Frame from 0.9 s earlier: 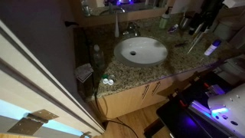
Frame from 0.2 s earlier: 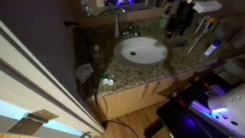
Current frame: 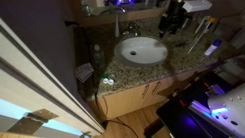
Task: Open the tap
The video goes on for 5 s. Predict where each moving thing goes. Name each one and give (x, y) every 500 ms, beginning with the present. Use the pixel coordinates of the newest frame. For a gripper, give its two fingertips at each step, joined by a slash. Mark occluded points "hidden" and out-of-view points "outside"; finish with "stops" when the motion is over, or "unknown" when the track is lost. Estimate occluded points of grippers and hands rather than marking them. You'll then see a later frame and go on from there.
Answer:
gripper: (172, 34)/(162, 37) (166, 30)/(155, 32) (155, 23)/(143, 24) (150, 23)/(139, 24) (140, 22)/(130, 23) (139, 24)/(128, 25) (137, 25)/(129, 25) (135, 25)/(132, 25) (135, 24)/(132, 24) (145, 10)/(142, 8) (152, 14)/(144, 12)

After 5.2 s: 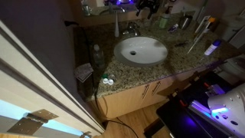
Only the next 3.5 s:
gripper: (148, 19)/(138, 17) (144, 23)/(134, 21) (141, 25)/(131, 24) (139, 26)/(130, 25) (137, 27)/(132, 26) (136, 25)/(133, 25) (138, 20)/(135, 19) (138, 19)/(135, 18)

